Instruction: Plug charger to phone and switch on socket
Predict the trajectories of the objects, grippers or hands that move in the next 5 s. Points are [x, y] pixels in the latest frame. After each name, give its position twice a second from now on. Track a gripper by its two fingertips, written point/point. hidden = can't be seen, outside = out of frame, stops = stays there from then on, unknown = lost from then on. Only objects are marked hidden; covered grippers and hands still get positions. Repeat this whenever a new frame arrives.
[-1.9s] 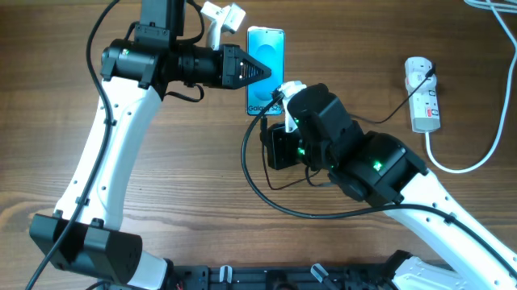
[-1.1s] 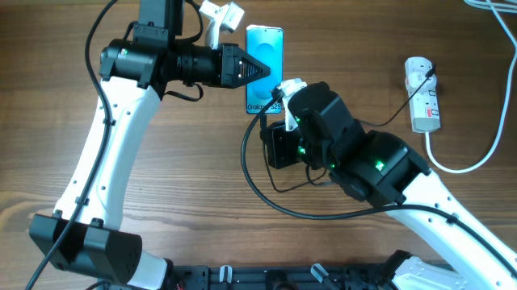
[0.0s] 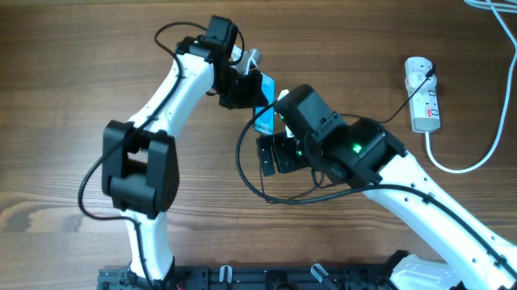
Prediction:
blue-screen smartphone: [263, 103] [262, 108] [260, 113] [258, 116] stops
robot's left gripper: [266, 104]/[267, 104] [267, 114]/[267, 114] [257, 114]/[265, 113] [238, 119]/[263, 116] [209, 76]/[247, 72] stops
robot's right gripper: [260, 152]/[303, 140] [258, 154]/[300, 143] [258, 155]/[300, 143] [271, 148]/[314, 141] [414, 79]/[450, 106] [449, 92]/[478, 119] [442, 88]/[471, 114] [436, 93]/[463, 118] [436, 92]/[463, 117] [434, 92]/[460, 116] [428, 97]/[453, 123]

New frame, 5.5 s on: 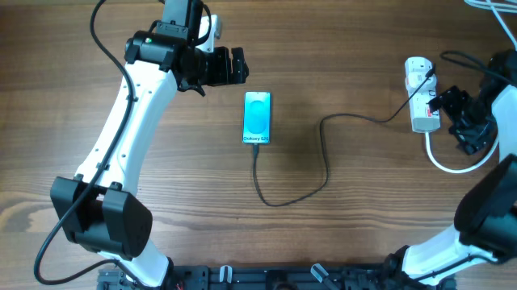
robot's right gripper: [433, 113]/[458, 145] [396, 90]/[440, 111] [389, 145]/[437, 152] [389, 150]/[438, 155] [369, 146]/[416, 138] [344, 160]/[386, 139] [355, 155]/[398, 144] [375, 148]/[420, 146] stops

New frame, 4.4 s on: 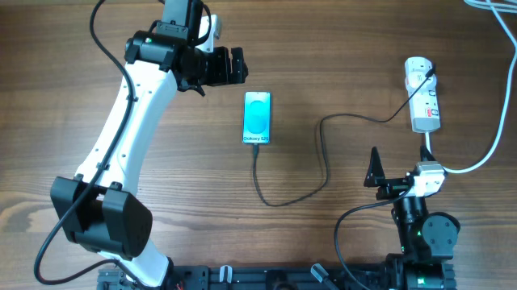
robot's left gripper: [208, 77]/[247, 72] [208, 77]/[247, 72] [207, 80]/[245, 76] [194, 113]/[235, 114] [164, 147]/[205, 146] [160, 147]/[202, 154] [153, 150]/[195, 156] [152, 153]/[193, 156] [148, 152]/[191, 157] [144, 153]/[187, 155] [144, 153]/[187, 155]

